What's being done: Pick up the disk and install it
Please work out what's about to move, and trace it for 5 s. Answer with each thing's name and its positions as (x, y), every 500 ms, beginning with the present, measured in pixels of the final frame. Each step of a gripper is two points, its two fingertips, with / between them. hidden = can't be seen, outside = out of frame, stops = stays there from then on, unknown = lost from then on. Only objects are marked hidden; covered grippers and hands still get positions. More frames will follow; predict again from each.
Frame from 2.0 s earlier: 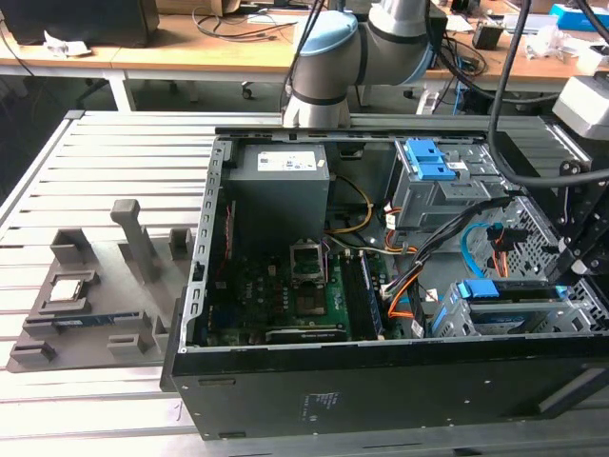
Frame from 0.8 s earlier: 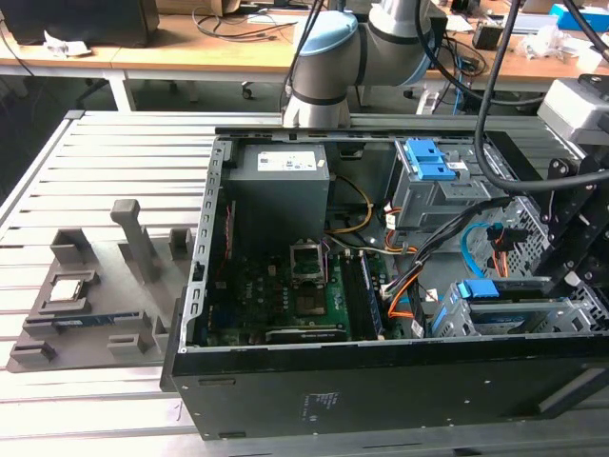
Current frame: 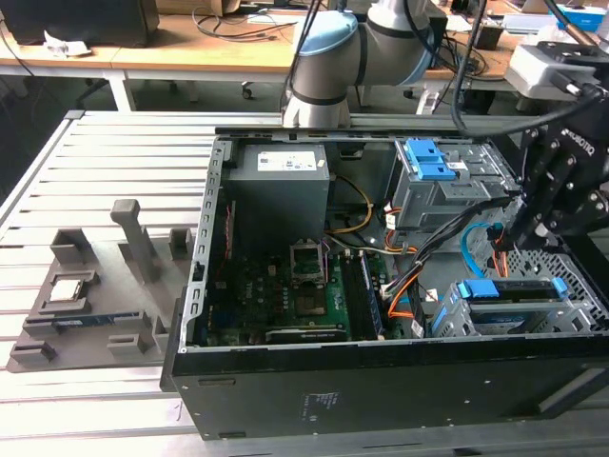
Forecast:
black SATA power connector with orange wires: (507, 245) (507, 245) (507, 245) (507, 245) (507, 245) (506, 244) (503, 244) (507, 248) (517, 262) (522, 269) (523, 271)
gripper: (507, 236)/(516, 250) (503, 227)/(511, 240) (503, 231)/(511, 244) (500, 227)/(508, 240) (496, 226)/(504, 238) (498, 229)/(502, 236) (499, 231)/(502, 235) (506, 242)/(508, 246) (519, 267)/(522, 271) (520, 273)/(523, 278) (521, 274)/(524, 279)

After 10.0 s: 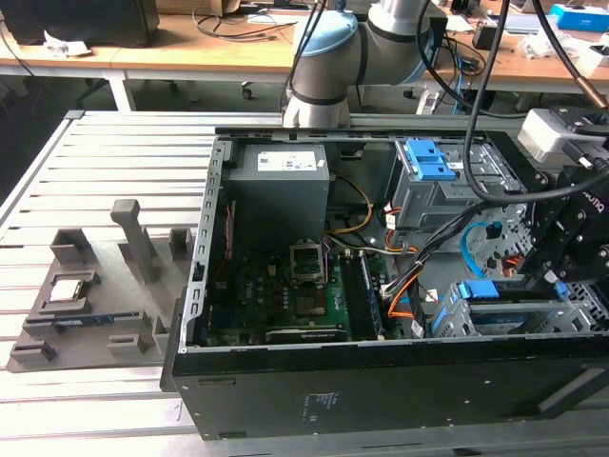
gripper: (516, 278)/(522, 288) (527, 262)/(536, 277) (546, 250)/(547, 251) (555, 239)/(556, 239) (553, 236)/(558, 242) (526, 221)/(536, 235) (483, 226)/(492, 240) (477, 220)/(486, 234) (476, 219)/(485, 233) (471, 228)/(480, 242) (471, 229)/(480, 243)

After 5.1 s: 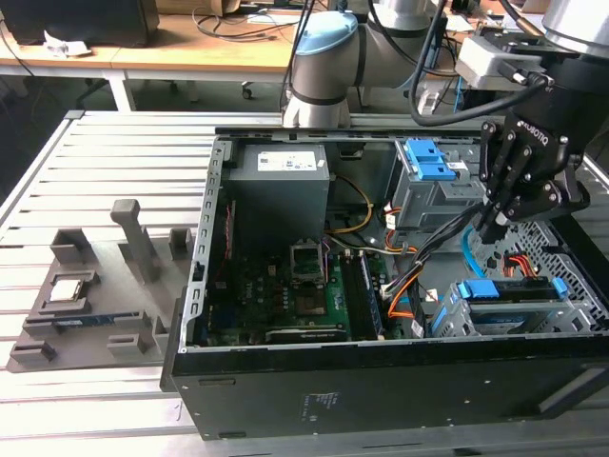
blue SATA data cable: (478, 247) (478, 248) (480, 251) (485, 257) (492, 259) stops
gripper: (472, 229)/(480, 242) (474, 234)/(477, 238) (481, 245)/(484, 249) (495, 259)/(497, 264) (500, 271)/(503, 275) (505, 274)/(508, 278) (504, 276)/(507, 281) (501, 279)/(504, 283) (501, 278)/(504, 284) (504, 263)/(510, 273) (509, 264)/(510, 264)

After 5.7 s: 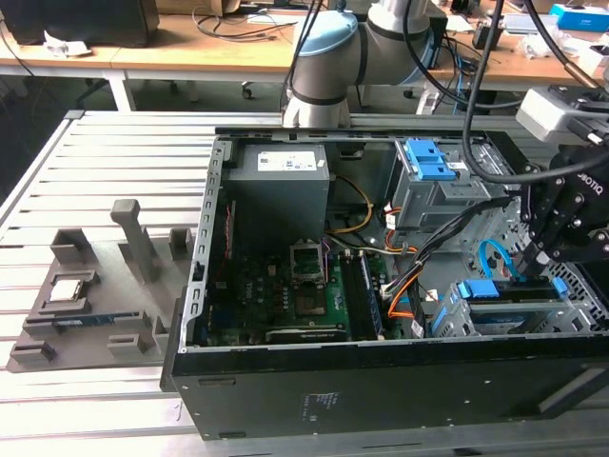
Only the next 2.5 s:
gripper: (513, 273)/(514, 273) (513, 275)/(513, 275) (510, 278)/(511, 279) (514, 272)/(514, 272) (536, 244)/(536, 245) (537, 243)/(537, 244)

